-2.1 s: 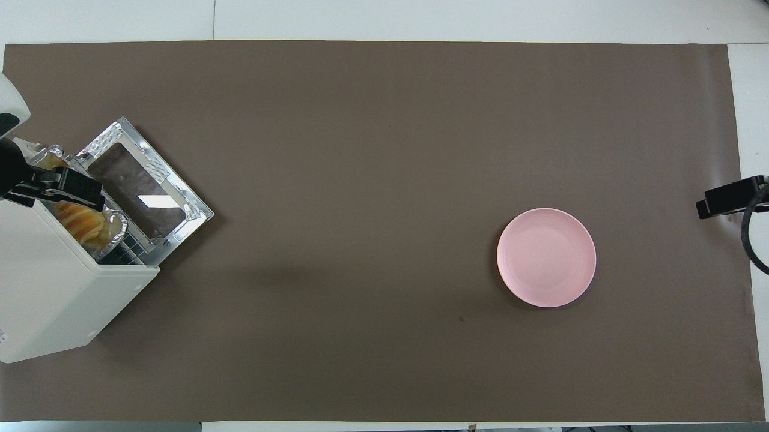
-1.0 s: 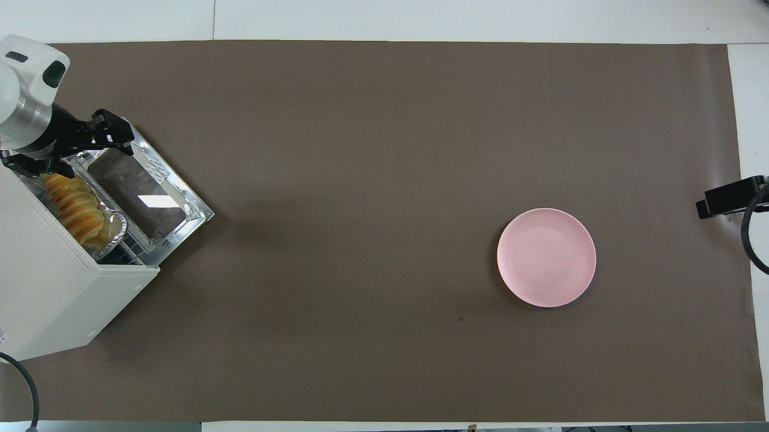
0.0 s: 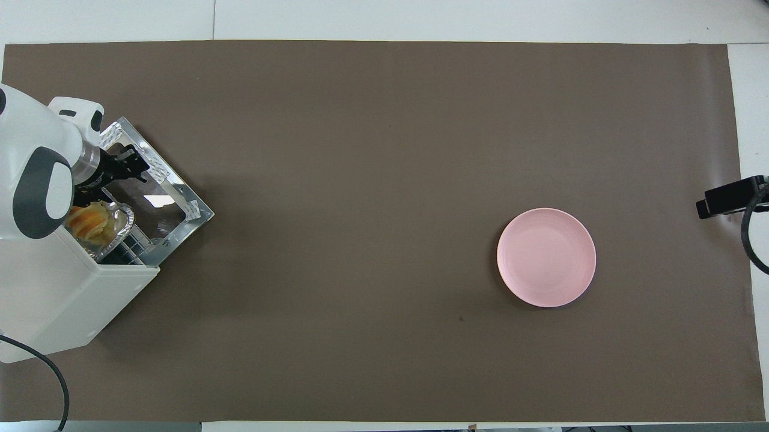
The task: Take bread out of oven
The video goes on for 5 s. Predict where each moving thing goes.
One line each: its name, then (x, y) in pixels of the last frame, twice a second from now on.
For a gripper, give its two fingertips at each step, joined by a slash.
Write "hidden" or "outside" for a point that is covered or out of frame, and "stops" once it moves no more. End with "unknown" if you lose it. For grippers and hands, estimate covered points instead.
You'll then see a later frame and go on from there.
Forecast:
aluminium foil tray: (79, 202) (109, 196) (225, 186) (338, 201) (353, 212) stops
golden ridged bread: (81, 206) (112, 196) (233, 180) (344, 196) (359, 208) stops
robot's left gripper: (140, 177)/(107, 198) (130, 185)/(129, 185) (298, 185)/(297, 185) (375, 226)/(374, 226) (380, 205)/(362, 207) (209, 160)/(154, 175) (148, 224)/(86, 229) (129, 226)/(66, 230) (126, 226)/(64, 230) (118, 221)/(54, 225) (115, 221)/(52, 225)
robot's right gripper: outside/(704, 210) outside/(703, 210) outside/(707, 210) outside/(708, 210) outside/(707, 210) (702, 185)/(633, 192) (520, 181)/(464, 180) (437, 191)/(389, 187) (416, 184)/(373, 181) (411, 186)/(373, 185) (393, 184)/(388, 184)

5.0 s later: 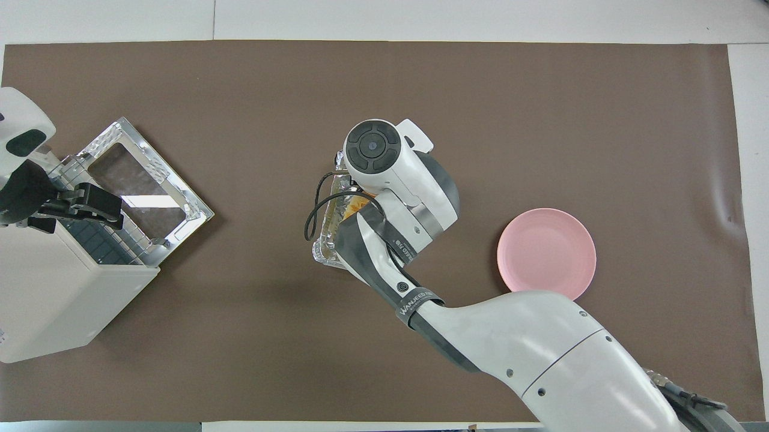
aluminium foil tray: (358, 212) (367, 207) (424, 161) (490, 144) (549, 130) stops
golden ridged bread: (364, 208) (374, 202) (433, 156) (498, 138) (550, 124) (547, 125) (547, 125) (545, 127) (545, 129) (561, 151) (576, 199)
robot's right gripper: (393, 184)/(387, 184) (397, 177)/(394, 177) (455, 128)/(452, 128) (555, 99)/(552, 99) (566, 99)/(564, 99) (585, 95)/(551, 102) (566, 103)/(525, 114) (553, 113)/(527, 120) (543, 118)/(539, 119) (573, 127)/(570, 128) (577, 193)/(574, 194)

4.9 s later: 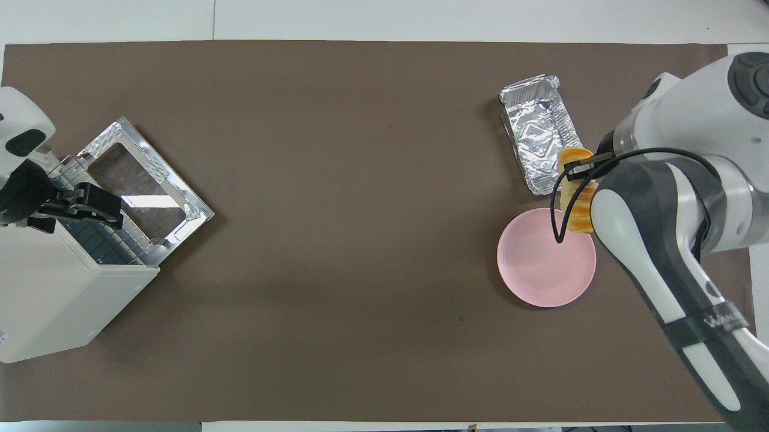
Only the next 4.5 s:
golden ridged bread: (579, 190) (569, 222) (543, 249) (530, 256) stops
robot's right gripper: (582, 173)/(579, 174) (557, 236)/(554, 237) (536, 246)/(533, 247) (550, 242)/(525, 246) (625, 200)/(574, 208) (728, 198)/(663, 209) (768, 186)/(700, 201) outside/(712, 202) outside/(724, 194) outside/(720, 206)

